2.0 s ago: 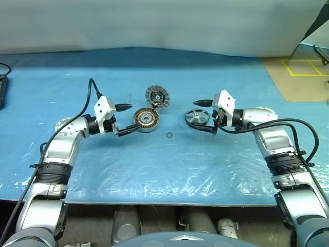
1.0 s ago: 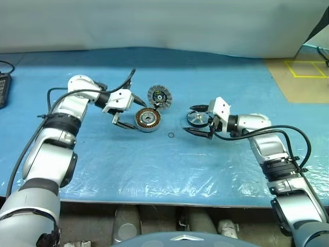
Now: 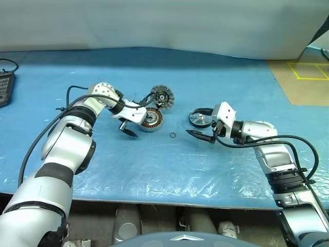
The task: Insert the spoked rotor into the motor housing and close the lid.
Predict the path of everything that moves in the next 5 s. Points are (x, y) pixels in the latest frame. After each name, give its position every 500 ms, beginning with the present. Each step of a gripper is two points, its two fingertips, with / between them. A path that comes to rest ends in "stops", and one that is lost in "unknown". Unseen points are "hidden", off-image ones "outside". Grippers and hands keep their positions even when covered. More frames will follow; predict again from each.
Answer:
motor housing with copper coils: (150, 119) (150, 120) (149, 125) (148, 129) (149, 144) (154, 144) (155, 146) stops
round metal motor lid: (162, 97) (162, 98) (159, 101) (154, 103) (152, 115) (155, 115) (162, 119) stops
left gripper: (151, 119)/(138, 137) (151, 121)/(140, 137) (149, 125)/(142, 137) (149, 128)/(144, 140) (149, 143)/(144, 156) (154, 142)/(151, 155) (155, 138)/(152, 158) (153, 128)/(151, 150) (132, 118)/(139, 138) (132, 126)/(138, 147) (134, 127)/(142, 148)
right gripper: (194, 110)/(186, 130) (194, 110)/(186, 130) (194, 111)/(185, 131) (194, 112)/(185, 132) (194, 111)/(184, 131) (192, 112)/(182, 132) (189, 113)/(180, 134) (186, 119)/(177, 139) (179, 127)/(173, 147) (176, 126)/(170, 145) (171, 131)/(168, 140)

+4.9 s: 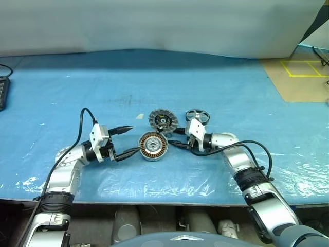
small dark ring washer: (169, 135) (169, 135) (181, 145) (163, 141) (154, 142) stops
left gripper: (134, 127)/(141, 148) (137, 127)/(144, 148) (138, 129)/(146, 150) (136, 132)/(143, 153) (134, 132)/(141, 153) (133, 133)/(140, 154) (132, 133)/(140, 154) (132, 132)/(140, 153) (133, 131)/(140, 152) (132, 132)/(140, 153) (130, 135)/(139, 155)
right gripper: (172, 131)/(168, 141) (170, 133)/(168, 137) (181, 140)/(181, 148) (162, 136)/(163, 145) (153, 138)/(154, 146) (153, 140)/(153, 148) (153, 140)/(153, 148) (150, 137)/(151, 151) (150, 139)/(150, 147) (149, 140)/(150, 144) (150, 142)/(151, 146)

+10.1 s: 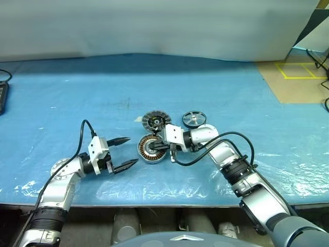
spoked rotor: (194, 120) (194, 120) (195, 120) (196, 120) (195, 120) (194, 125) (191, 137) (171, 143) (159, 142) (156, 141) (155, 142)
left gripper: (131, 138)/(138, 160) (131, 137)/(138, 158) (132, 134)/(140, 155) (134, 132)/(141, 153) (133, 131)/(141, 153) (133, 133)/(140, 154) (133, 135)/(139, 156) (135, 138)/(141, 160) stops
right gripper: (148, 145)/(150, 148) (163, 135)/(163, 138) (190, 115)/(189, 120) (202, 114)/(200, 121) (202, 117)/(200, 123) (199, 124)/(198, 130) (196, 136)/(196, 141) (177, 142)/(177, 146) (165, 140)/(166, 144) (162, 140)/(163, 144) (162, 140)/(162, 144)

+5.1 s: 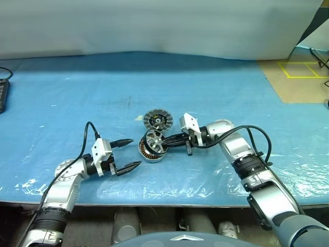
round metal motor lid: (158, 120) (157, 120) (157, 120) (156, 120) (155, 122) (153, 135) (150, 145) stops
left gripper: (134, 140)/(142, 162) (134, 140)/(141, 162) (133, 140)/(141, 161) (133, 139)/(140, 160) (133, 137)/(140, 158) (131, 139)/(139, 159) (128, 141)/(137, 161) (129, 140)/(137, 161) (129, 140)/(138, 161) (128, 143)/(137, 163) (127, 144)/(136, 164)
right gripper: (161, 140)/(162, 145) (160, 139)/(161, 147) (165, 138)/(166, 144) (170, 129)/(171, 131) (164, 114)/(165, 116) (151, 126)/(152, 128) (149, 137)/(150, 140) (147, 132)/(147, 141) (146, 130)/(146, 146) (148, 131)/(147, 153) (147, 132)/(145, 155)

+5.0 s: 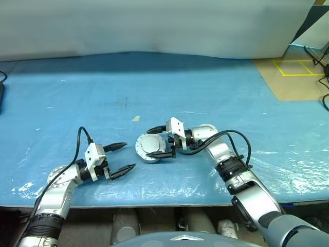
left gripper: (127, 144)/(136, 164) (128, 143)/(136, 164) (128, 143)/(136, 164) (129, 142)/(137, 163) (129, 142)/(137, 163) (129, 142)/(138, 161) (129, 143)/(138, 161) (130, 142)/(138, 155) (136, 147)/(137, 149) (139, 150)/(139, 152) (141, 149)/(142, 151)

